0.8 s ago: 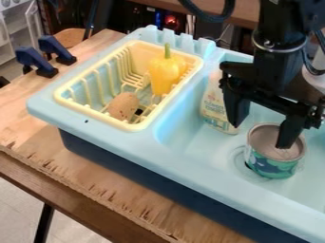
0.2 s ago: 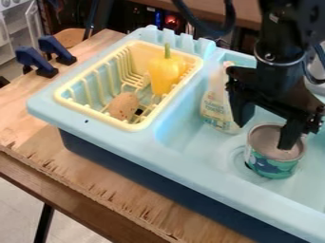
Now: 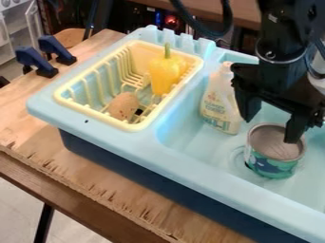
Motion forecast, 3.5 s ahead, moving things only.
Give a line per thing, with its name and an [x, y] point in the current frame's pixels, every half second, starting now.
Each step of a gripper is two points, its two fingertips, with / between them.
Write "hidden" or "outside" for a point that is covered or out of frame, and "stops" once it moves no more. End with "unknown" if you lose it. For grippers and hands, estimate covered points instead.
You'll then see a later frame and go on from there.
green tuna can: [275, 151] [275, 151] [275, 151] [268, 160] [260, 170] [252, 179] stops
black robot gripper: [248, 121]/[290, 142] [253, 123]/[294, 139] [257, 125]/[300, 142] [247, 140]/[291, 158] [237, 156]/[282, 174] [227, 162]/[274, 180] [235, 126]/[280, 138] [246, 85]/[295, 93]

